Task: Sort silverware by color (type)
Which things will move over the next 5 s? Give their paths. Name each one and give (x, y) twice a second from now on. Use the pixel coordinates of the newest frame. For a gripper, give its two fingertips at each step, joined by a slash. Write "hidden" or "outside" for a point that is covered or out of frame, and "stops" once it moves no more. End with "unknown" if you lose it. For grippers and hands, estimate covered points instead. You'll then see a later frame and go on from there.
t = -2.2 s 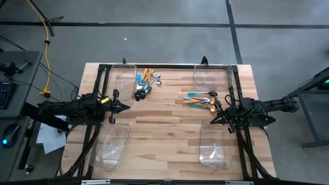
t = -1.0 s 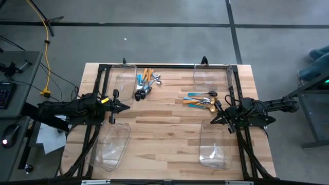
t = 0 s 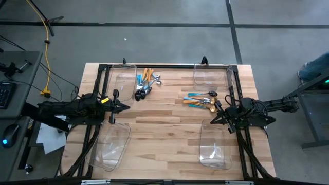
robot's left gripper: (130, 108)/(130, 108) (130, 108)/(130, 108) (130, 108)/(130, 108) (130, 108)/(130, 108) (130, 108)/(130, 108) (126, 95)/(126, 95) (137, 93)/(138, 95) (141, 93)/(141, 97) stops
robot's right gripper: (210, 123)/(210, 123) (210, 123)/(210, 123) (210, 123)/(210, 123) (213, 117)/(213, 117) (209, 95)/(209, 95) (210, 93)/(210, 93) (205, 94)/(206, 90) (191, 104)/(192, 99) (186, 103)/(187, 99) (184, 104)/(185, 100) (184, 102)/(185, 101)

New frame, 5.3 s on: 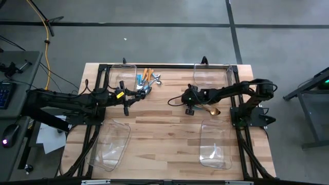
silver spoon with wooden handle: hidden hidden (172, 96) (164, 100) (159, 101) (157, 99) (155, 98) (148, 95) (138, 91) (134, 79) (129, 78)
robot's left gripper: (141, 94)/(141, 98) (141, 93)/(141, 98) (145, 95)/(145, 99) (154, 97)/(154, 101) (161, 99)/(161, 106) (163, 98)/(163, 103) (162, 100)/(162, 100) (145, 92)/(146, 93) (142, 92)/(142, 93) (135, 75)/(136, 76) (122, 76)/(122, 76)
robot's right gripper: (184, 101)/(184, 100) (179, 91)/(179, 91) (165, 93)/(165, 93) (158, 97)/(158, 96) (154, 97)/(154, 97) (154, 97)/(154, 97) (155, 97)/(155, 93) (175, 95)/(176, 89) (185, 97)/(186, 92) stops

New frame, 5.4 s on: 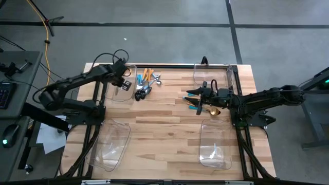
silver spoon with wooden handle: (125, 78) hidden (121, 88) stops
robot's left gripper: (120, 82)/(121, 83) (119, 86)/(119, 86) (118, 88)/(119, 89) (117, 85)/(120, 87) (124, 70)/(129, 72) (146, 76)/(147, 81) (149, 87)/(150, 93) (149, 85)/(150, 91) (151, 69)/(155, 74) (147, 71)/(152, 74) (148, 74)/(153, 76)

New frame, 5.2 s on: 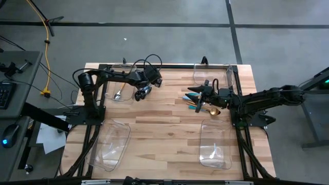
silver spoon with wooden handle: (148, 80) (148, 80) (148, 80) (148, 80) hidden hidden hidden (149, 89) (151, 92) (153, 95) (157, 98)
robot's left gripper: (148, 75)/(153, 77) (147, 76)/(152, 78) (147, 77)/(152, 79) (148, 77)/(151, 78) (150, 78)/(150, 79) (151, 77)/(152, 77) (154, 70)/(154, 70) (156, 84)/(156, 85) (150, 94)/(150, 94) (150, 93)/(150, 94) (161, 97)/(161, 98)
robot's right gripper: (185, 94)/(187, 89) (185, 94)/(187, 89) (185, 94)/(187, 89) (185, 94)/(187, 88) (185, 94)/(187, 88) (185, 94)/(187, 89) (185, 94)/(187, 89) (185, 95)/(187, 90) (182, 97)/(183, 91) (171, 97)/(172, 91) (165, 100)/(165, 94)

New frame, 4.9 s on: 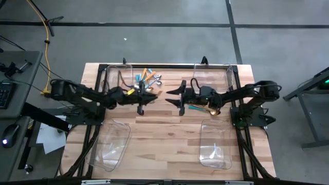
silver spoon with wooden handle: (154, 98) (156, 98) (151, 96) (147, 94) (141, 91) (135, 88) (129, 85) (125, 89) stops
robot's left gripper: (158, 96)/(158, 97) (163, 97)/(163, 98) (153, 94)/(153, 95) (150, 93)/(150, 94) (139, 67)/(139, 67) (120, 71)/(120, 71) (121, 82)/(122, 82) (122, 84)/(122, 84) (121, 83)/(123, 84) (120, 81)/(124, 83) (133, 69)/(136, 72)

